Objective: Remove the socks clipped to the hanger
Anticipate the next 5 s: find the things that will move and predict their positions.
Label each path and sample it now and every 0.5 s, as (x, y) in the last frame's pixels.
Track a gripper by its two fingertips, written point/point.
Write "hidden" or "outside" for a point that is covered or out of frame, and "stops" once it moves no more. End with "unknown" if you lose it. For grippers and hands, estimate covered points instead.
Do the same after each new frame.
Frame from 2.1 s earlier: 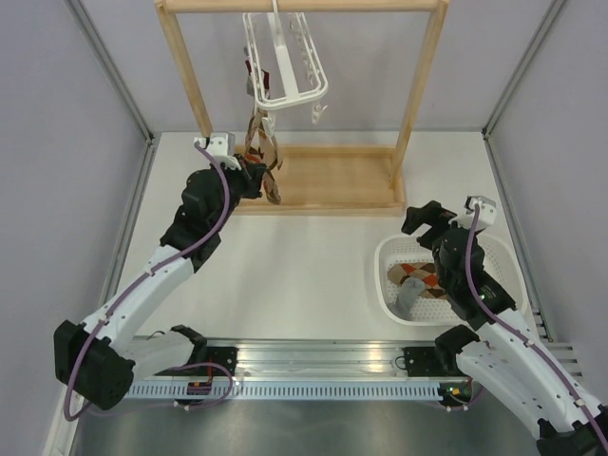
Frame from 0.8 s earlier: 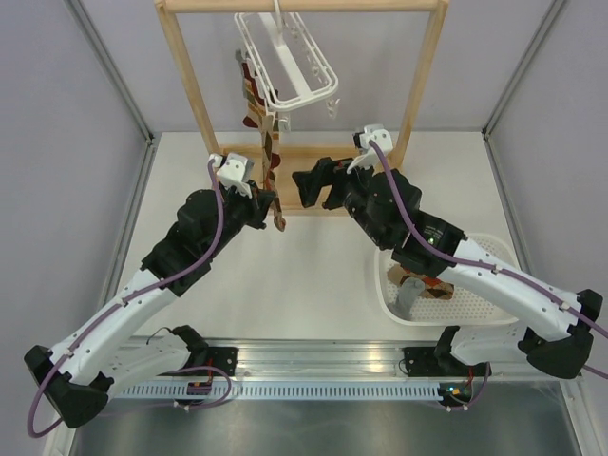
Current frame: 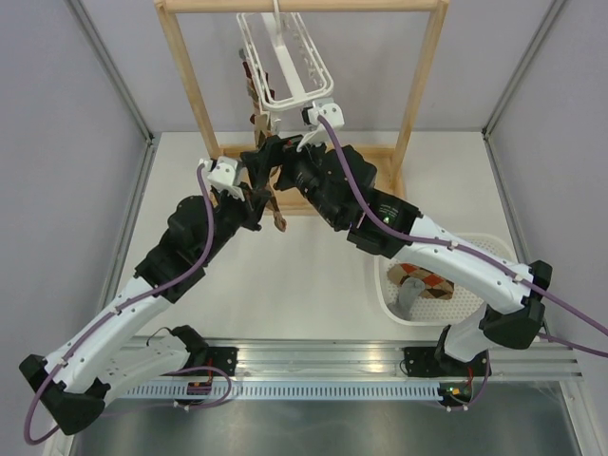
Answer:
grey sock: (245, 68) hidden (250, 84) hidden (250, 72) (246, 75) (247, 75) (247, 81) (246, 81) (249, 80) (241, 81)
robot's right gripper: (243, 152)/(279, 143) (231, 141)/(268, 134) (232, 131)/(271, 127) (227, 130)/(266, 126) (236, 130)/(277, 129) (254, 107)/(295, 111) (271, 135)/(310, 136) (255, 148)/(294, 148) (236, 140)/(274, 141) (232, 120)/(271, 124) (241, 104)/(280, 109)

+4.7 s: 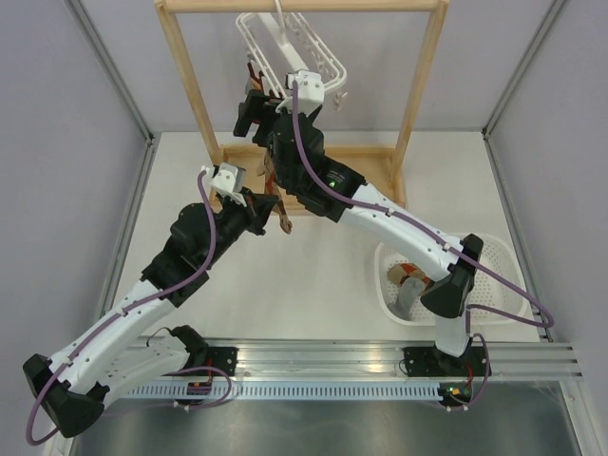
white clip hanger: (290, 57) (288, 56) (285, 53) (283, 53) (278, 55) (271, 58) stops
argyle sock: (272, 173) (273, 171) (272, 166) (277, 188) (281, 204) (281, 212) (306, 221) (381, 262) (404, 272) (401, 273) (399, 273)
striped beige sock: (266, 120) (264, 120) (262, 122) (262, 124) (260, 128) (260, 132) (261, 132) (255, 129) stops
striped beige sock: (257, 104) (252, 108) (253, 107) (250, 109) (243, 108) (243, 105) (245, 105) (242, 105) (246, 103) stops
grey sock: (250, 80) (234, 82) (238, 84) (238, 89) (228, 85) hidden (227, 74) (232, 78) (237, 72) (245, 69) (241, 74)
robot's left gripper: (276, 196)/(276, 196) (278, 196)/(278, 196) (278, 196)/(278, 196) (282, 201)/(282, 201) (282, 202)/(282, 202) (282, 203)/(282, 203) (306, 216)/(306, 216) (385, 257)/(385, 257) (422, 267)/(422, 267) (407, 252)/(428, 280) (355, 227)/(382, 251)
robot's right gripper: (242, 104)/(281, 110) (242, 100)/(281, 104) (264, 93)/(284, 95) (278, 88)/(287, 89) (262, 120)/(292, 119) (300, 154)/(331, 153) (383, 176)/(409, 185) (442, 177)/(463, 194) (474, 180)/(493, 199) (473, 182)/(491, 201) (460, 187)/(480, 202)

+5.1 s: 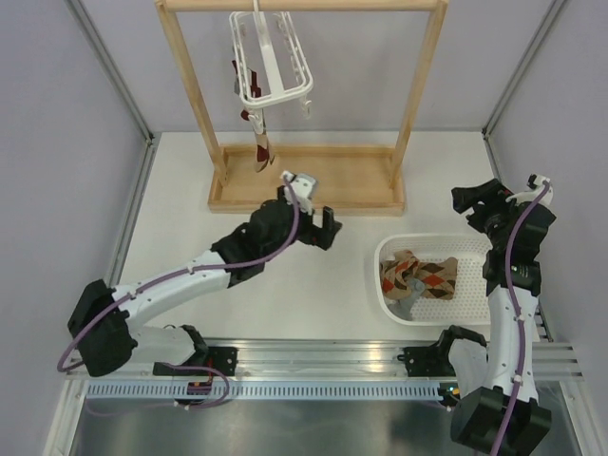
striped beige sock: (259, 127) (252, 128) (258, 128) (253, 128) (241, 133) (235, 147) (251, 164) (272, 169) stops
striped beige sock: (247, 103) (242, 104) (247, 103) (244, 103) (254, 118) (255, 123) (252, 123) (249, 128) (248, 123) stops
grey sock: (238, 76) (235, 73) (239, 76) hidden hidden (243, 71) (233, 87) (226, 98) (230, 93) (225, 95) (223, 95)
robot's left gripper: (311, 210)/(341, 224) (242, 183)/(272, 181) (247, 154)/(278, 155) (260, 150)/(263, 150) (249, 148)/(249, 148) (242, 164)/(242, 164) (253, 193)/(253, 193) (281, 215)/(281, 215) (276, 214)/(276, 214) stops
robot's right gripper: (455, 190)/(474, 204) (447, 192)/(465, 205) (441, 196)/(459, 207) (440, 198)/(458, 209) (439, 197)/(457, 207) (437, 201)/(456, 209) (389, 208)/(411, 211) (332, 215)/(357, 211) (269, 168)/(298, 159) (226, 125)/(257, 114) (224, 110)/(259, 100)

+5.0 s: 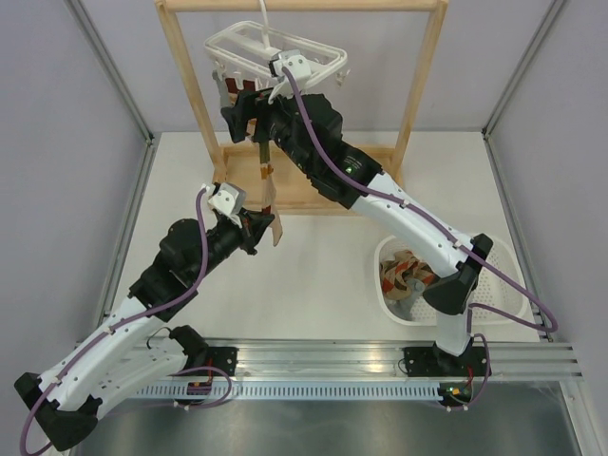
striped beige sock: (268, 171) (270, 173) (270, 173) (271, 171) (271, 171) (271, 211) (270, 231) (267, 232) (269, 235) (312, 256) (425, 264)
grey sock: (223, 95) (216, 102) (221, 97) (219, 104) stops
robot's left gripper: (273, 214)/(273, 214) (273, 214)/(273, 214) (272, 214)/(272, 214) (272, 214)/(272, 214) (272, 213)/(272, 213) (273, 220)/(273, 220) (272, 219)/(272, 219) (269, 219)/(269, 219) (268, 219)/(268, 219) (311, 247)/(311, 247) (428, 252)/(428, 252)
robot's right gripper: (225, 108)/(260, 98) (245, 94)/(280, 87) (244, 91)/(279, 86) (246, 86)/(281, 82) (263, 79)/(277, 78) (269, 77)/(275, 77) (256, 99)/(282, 96) (285, 137)/(311, 133) (360, 193)/(383, 196) (416, 187)/(438, 197) (473, 181)/(494, 197)

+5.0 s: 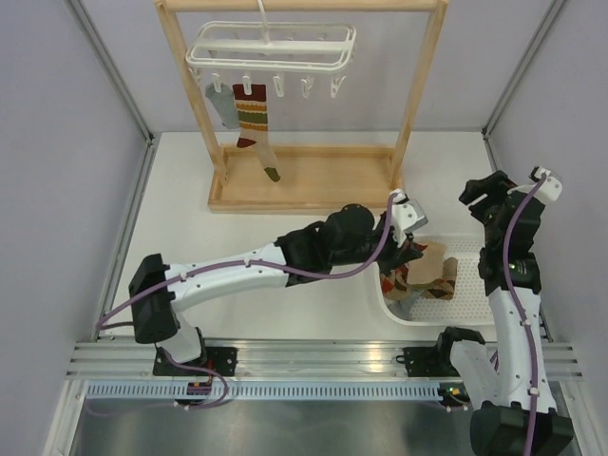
striped beige sock: (422, 264) (444, 280) (443, 300) stops
striped beige sock: (254, 131) (254, 131) (254, 131) (254, 131) (254, 131) (254, 131) (253, 131) (252, 129) (247, 130) (247, 141) (249, 154)
robot's left gripper: (421, 252)/(421, 252) (459, 266)/(459, 267) (444, 248)/(462, 281) (379, 222)/(402, 252) (279, 169)/(308, 174) (256, 170)/(288, 166) (253, 158)/(284, 151) (264, 153)/(265, 153) (254, 154)/(254, 154) (250, 170)/(250, 170) (256, 187)/(256, 187)
robot's right gripper: (470, 182)/(491, 197) (491, 186)/(510, 203) (490, 188)/(509, 203) (477, 187)/(495, 199) (442, 182)/(459, 191) (403, 180)/(422, 186) (401, 186)/(420, 191) (399, 189)/(419, 192) (394, 191)/(414, 193) (343, 184)/(365, 180) (272, 159)/(295, 150)

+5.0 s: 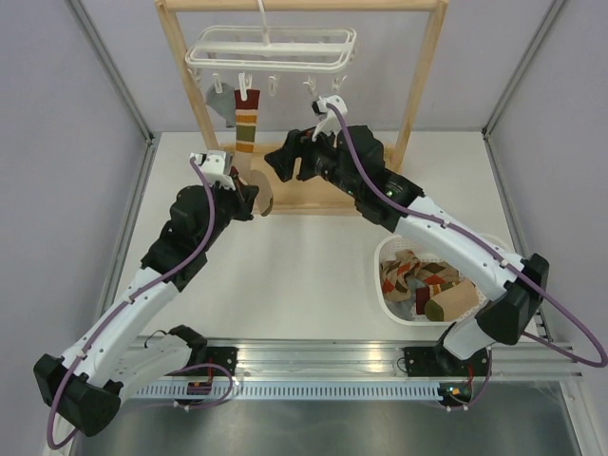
striped beige sock: (249, 155) (251, 159) (254, 162) (257, 165) (261, 169) (266, 173) (271, 175) (274, 234) (283, 219) (274, 217) (277, 217)
grey sock: (222, 104) (223, 107) (224, 109) (225, 112) (226, 115) (222, 115) (230, 116) (227, 114) (227, 114) (225, 111) (222, 111)
robot's left gripper: (256, 187)/(256, 187) (257, 190)/(257, 190) (260, 192)/(260, 192) (264, 195)/(264, 195) (269, 198)/(269, 198) (270, 199)/(270, 199) (274, 201)/(274, 201) (281, 212)/(281, 212) (280, 211)/(280, 211) (268, 203)/(268, 203) (292, 207)/(292, 207)
robot's right gripper: (268, 156)/(291, 147) (240, 150)/(265, 141) (230, 117)/(258, 108) (235, 99)/(264, 93) (234, 88)/(262, 81) (247, 78)/(249, 78) (248, 76)/(252, 76) (250, 77)/(254, 76) (241, 90)/(270, 84) (279, 156)/(307, 147) (393, 180)/(422, 186)

